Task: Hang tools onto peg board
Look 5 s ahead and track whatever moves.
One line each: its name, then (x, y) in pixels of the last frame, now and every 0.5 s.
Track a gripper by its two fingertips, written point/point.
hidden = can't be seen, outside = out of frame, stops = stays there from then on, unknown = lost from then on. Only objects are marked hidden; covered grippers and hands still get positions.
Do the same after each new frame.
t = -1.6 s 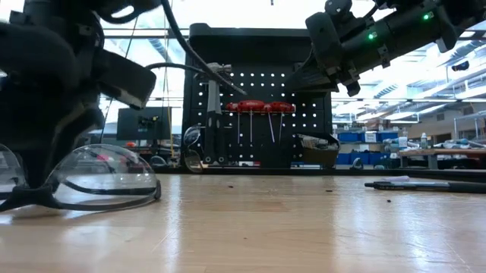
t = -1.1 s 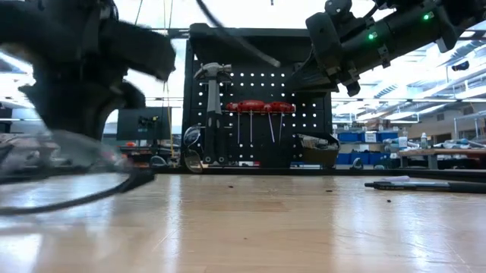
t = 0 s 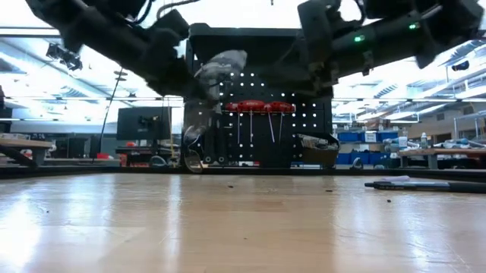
clear safety glasses with black frame: (213, 94) (213, 67) (213, 49) (214, 47) (219, 49) (231, 54) (242, 65) (247, 70) (251, 74) (253, 77) (254, 78)
robot's left gripper: (212, 99)/(212, 99) (233, 57)/(233, 57) (232, 57)/(232, 57) (233, 54)/(233, 54) (236, 67)/(236, 67) (240, 71)/(240, 71) (233, 81)/(236, 75) (225, 82)/(232, 77) (237, 84)/(250, 76) (244, 84)/(261, 79) (249, 81)/(253, 81)
robot's right gripper: (261, 78)/(266, 85) (248, 66)/(255, 69) (233, 39)/(240, 41) (234, 51)/(240, 50) (230, 39)/(236, 40) (237, 44)/(238, 44) (247, 54)/(248, 54) (266, 67)/(268, 67) (261, 63)/(263, 64) (257, 64)/(259, 65) (257, 65)/(259, 66)

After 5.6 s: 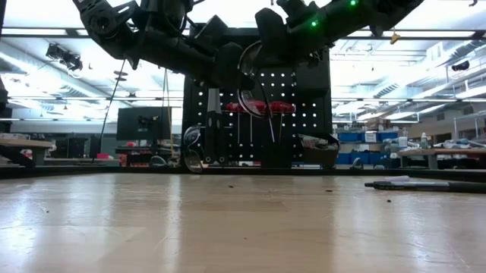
clear safety glasses with black frame: (256, 80) (258, 71) (256, 75) (254, 74) (253, 77) (253, 78) (249, 87) (245, 96) (201, 101) (192, 100) (200, 97)
robot's left gripper: (252, 84)/(255, 84) (252, 86)/(265, 79) (254, 91)/(266, 83) (260, 88)/(265, 82) (259, 91)/(262, 87) (258, 91)/(262, 87) (257, 94)/(261, 91) (252, 99)/(257, 97) (214, 102)/(218, 101) (173, 95)/(179, 94) (198, 98)/(204, 93)
robot's right gripper: (254, 64)/(255, 65) (253, 54)/(254, 55) (249, 59)/(249, 59) (248, 56)/(248, 57) (250, 62)/(251, 63) (264, 61)/(265, 63) (271, 70)/(273, 70) (272, 67)/(274, 67) (276, 73)/(280, 76) (274, 70)/(277, 74) (275, 77)/(279, 80)

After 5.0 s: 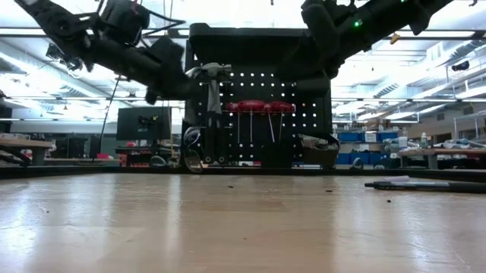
clear safety glasses with black frame: (200, 97) (216, 99) (226, 102) (229, 108) (228, 114) (226, 118) (226, 120) (225, 122) (224, 125) (225, 126) (227, 129)
robot's left gripper: (198, 98)/(204, 93) (223, 109)/(232, 104) (230, 103)/(240, 101) (234, 110)/(244, 108) (230, 118)/(240, 117) (230, 119)/(240, 119) (232, 118)/(241, 119) (230, 120)/(238, 122) (231, 119)/(239, 122) (233, 126)/(242, 128) (229, 127)/(238, 127)
robot's right gripper: (275, 77)/(279, 80) (283, 64)/(286, 67) (302, 64)/(304, 66) (302, 67)/(302, 69) (302, 67)/(302, 69) (303, 66)/(302, 68) (303, 67)/(302, 69) (304, 69)/(303, 71) (305, 71)/(304, 73) (309, 67)/(307, 70) (314, 67)/(312, 69)

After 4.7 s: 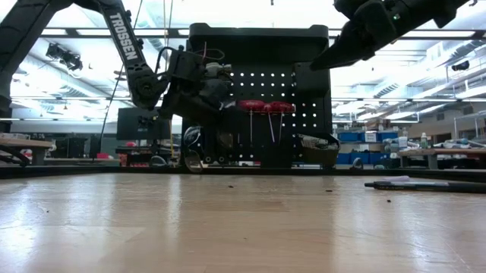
clear safety glasses with black frame: (226, 127) (228, 131) (229, 135) (230, 140) (232, 149) (230, 149) stops
black retractable marker: (429, 187) (429, 187) (429, 187) (429, 187) (429, 187) (429, 187) (428, 186) (426, 181) (423, 177) (399, 160) (347, 99)
black pen: (434, 186) (434, 186) (434, 186) (434, 186) (434, 186) (434, 186) (435, 185) (435, 179) (436, 173) (406, 158) (353, 101)
robot's left gripper: (232, 125)/(241, 127) (232, 129)/(242, 129) (230, 135)/(240, 134) (228, 136)/(245, 134) (230, 129)/(247, 128) (246, 126)/(261, 122) (274, 109)/(285, 101) (267, 98)/(281, 92) (257, 99)/(271, 88) (244, 90)/(261, 84) (249, 94)/(267, 87)
robot's right gripper: (313, 66)/(311, 69) (313, 65)/(311, 68) (315, 69)/(313, 71) (315, 68)/(313, 71) (316, 69)/(314, 71) (332, 70)/(329, 74) (395, 125)/(389, 129) (460, 176)/(444, 177) (452, 207)/(436, 202) (410, 195)/(404, 192) (347, 122)/(345, 122)

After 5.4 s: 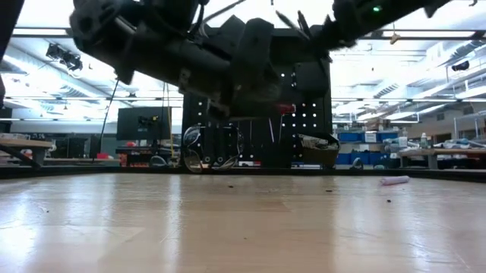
black retractable marker: (299, 32) (303, 33) (307, 34) (311, 35) hidden hidden hidden hidden hidden hidden hidden
robot's left gripper: (281, 112)/(299, 100) (287, 114)/(302, 101) (289, 116)/(302, 104) (289, 119)/(301, 107) (289, 119)/(302, 107) (290, 118)/(302, 107) (289, 119)/(301, 109) (305, 124)/(321, 113) (349, 152)/(369, 145) (368, 163)/(391, 160) (374, 177)/(395, 181)
robot's right gripper: (298, 54)/(299, 54) (296, 18)/(298, 20) (299, 22)/(302, 22) (299, 39)/(301, 38) (297, 54)/(300, 53) (300, 46)/(304, 45) (312, 20)/(316, 20) (330, 67)/(333, 73) (359, 100)/(362, 106) (360, 97)/(363, 102) (356, 87)/(359, 93)

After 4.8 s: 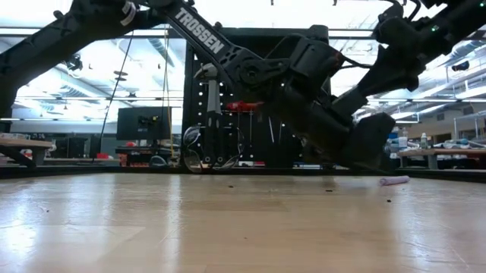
light pink pen: (395, 180) (379, 180) (364, 179) (347, 177) (343, 177) (343, 177) (344, 177) (344, 177) (343, 177) (340, 178) (339, 179)
robot's left gripper: (371, 169)/(393, 170) (369, 191)/(375, 194) (342, 181)/(342, 181) (321, 172)/(321, 172) (336, 146)/(336, 146) (296, 137)/(296, 137) (260, 113)/(260, 113) (249, 108)/(249, 108) (249, 108)/(249, 107) (249, 109)/(253, 100) (278, 148)/(286, 141)
robot's right gripper: (357, 91)/(360, 96) (357, 85)/(360, 92) (375, 102)/(375, 108) (388, 128)/(387, 132) (380, 146)/(383, 146) (369, 138)/(370, 140) (362, 169)/(363, 168) (360, 180)/(361, 178) (357, 187)/(356, 187) (347, 163)/(347, 163) (350, 164)/(349, 166)

